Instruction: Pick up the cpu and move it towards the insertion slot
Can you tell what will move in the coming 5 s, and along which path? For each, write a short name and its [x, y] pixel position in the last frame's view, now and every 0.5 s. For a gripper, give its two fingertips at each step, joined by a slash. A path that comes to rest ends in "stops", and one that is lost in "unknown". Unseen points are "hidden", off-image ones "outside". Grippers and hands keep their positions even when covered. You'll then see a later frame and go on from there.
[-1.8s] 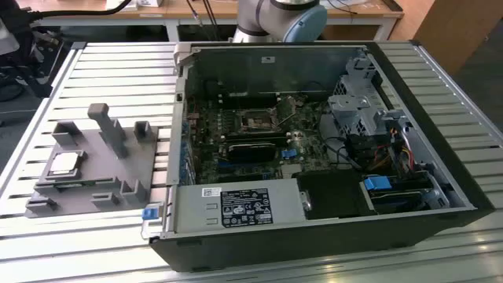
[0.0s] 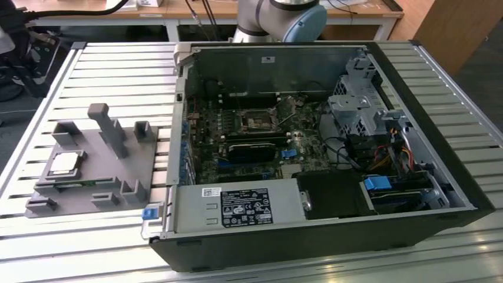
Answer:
gripper: [42, 93]/[41, 93] [41, 93]/[41, 93] [40, 93]/[40, 93] [40, 93]/[39, 93] [39, 93]/[39, 93] [38, 93]/[38, 93] [30, 93]/[30, 93] [30, 94]/[29, 94] [30, 95]/[29, 95] [31, 97]/[30, 97] [34, 98]/[27, 99]

